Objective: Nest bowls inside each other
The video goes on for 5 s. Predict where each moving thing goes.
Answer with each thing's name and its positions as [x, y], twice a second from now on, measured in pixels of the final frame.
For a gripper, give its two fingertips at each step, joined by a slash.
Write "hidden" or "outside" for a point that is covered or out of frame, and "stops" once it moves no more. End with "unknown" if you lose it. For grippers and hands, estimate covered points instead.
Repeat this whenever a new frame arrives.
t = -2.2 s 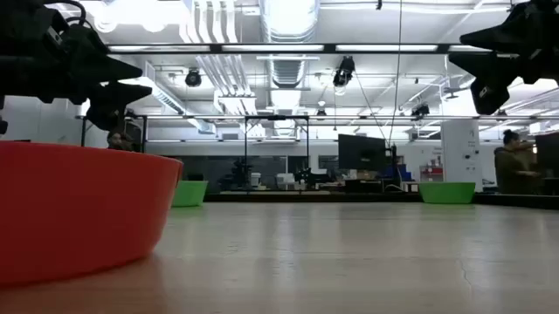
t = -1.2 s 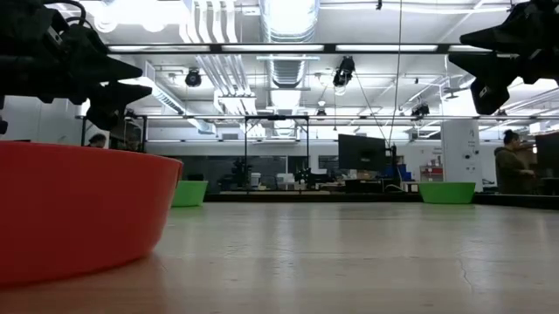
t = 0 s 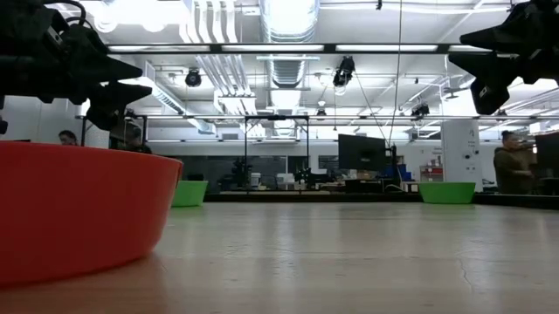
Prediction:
robot's left gripper: [152, 105]/[144, 90] [152, 105]/[144, 90] [152, 105]/[144, 90] [152, 105]/[144, 90] [150, 100]/[141, 82] [146, 63]/[136, 45] [141, 43]/[135, 24] [120, 49]/[117, 29] [72, 36]/[61, 11] [9, 37]/outside [22, 57]/[4, 29]

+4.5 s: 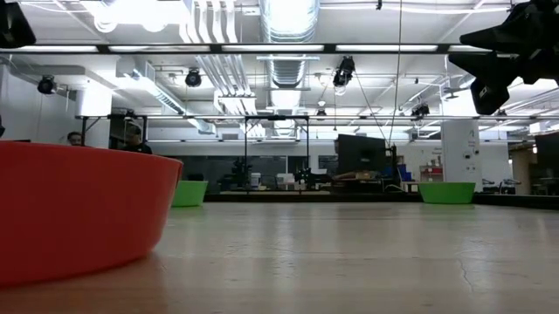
robot's left gripper: [9, 37]/outside [22, 57]/[4, 29] outside [15, 67]/outside [7, 74]/outside outside outside outside outside outside outside

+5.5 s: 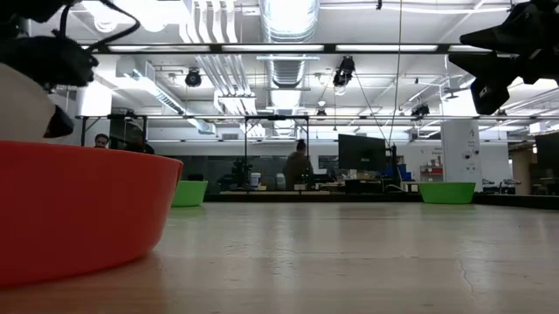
white ribbed bowl: [2, 118] [25, 91] [90, 96] [165, 107] [228, 124] [259, 150] [268, 170] [278, 178] [282, 182] stops
robot's left gripper: [1, 150]/[1, 150] [63, 124]/[62, 124] [138, 120]/[138, 120] [189, 127]/[189, 127] [238, 135]/[238, 135] [257, 158]/[257, 158] [259, 176]/[259, 176] [264, 175]/[265, 174] [263, 171]/[266, 168] [268, 144]/[270, 138] [249, 102]/[253, 95]

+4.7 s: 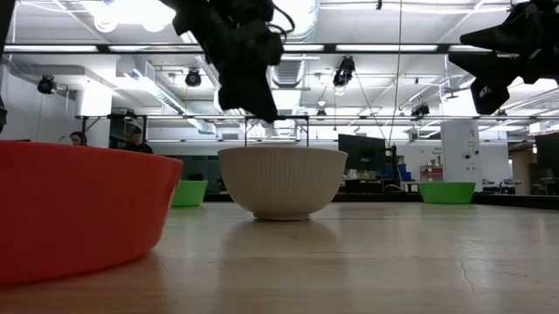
robot's left gripper: [270, 118]/[272, 112] [238, 93]/[241, 86] [208, 87]/[212, 79] [180, 100]/[185, 92] [176, 105]/[180, 97] [172, 115]/[177, 108] [187, 134]/[194, 129] [190, 153]/[199, 149] [189, 170]/[199, 166] [198, 181]/[208, 177] [197, 185]/[208, 181]

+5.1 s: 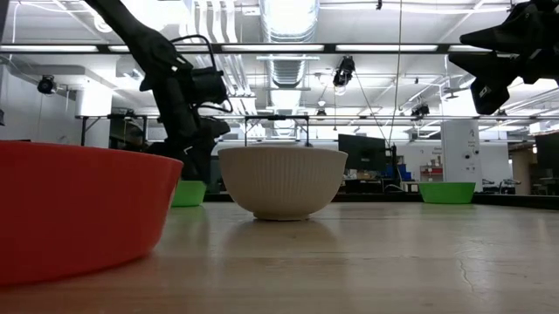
small green bowl: [183, 194] [183, 194] [185, 194] [187, 193] [190, 188] [194, 167] [202, 142] [211, 117] [217, 98] [228, 76] [244, 69]
robot's left gripper: [196, 187]/[207, 183] [194, 189]/[205, 185] [198, 187]/[200, 187] [199, 186]/[199, 186] [202, 177]/[202, 177] [209, 145]/[209, 145] [215, 124]/[215, 124] [216, 95]/[216, 95] [215, 78]/[216, 78] [226, 48]/[226, 48] [240, 43]/[240, 43]

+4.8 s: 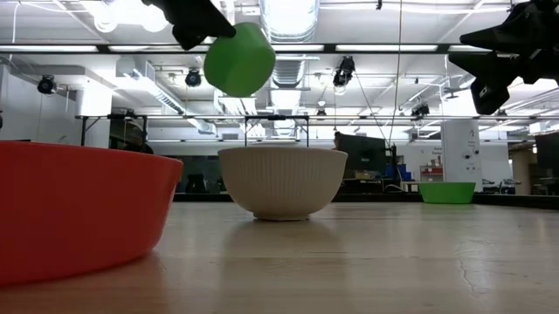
small green bowl: [239, 60] [252, 81] [266, 94] [269, 108] [272, 122] [275, 138] [276, 154] hidden hidden hidden hidden
robot's left gripper: [234, 36]/[234, 36] [247, 56]/[247, 56] [261, 69]/[261, 68] [272, 94]/[272, 94] [273, 109]/[273, 108] [270, 120]/[270, 120] [274, 141]/[274, 141] [280, 149]/[280, 147] [285, 143]/[286, 137] [292, 120]/[293, 113] [287, 71]/[287, 61]

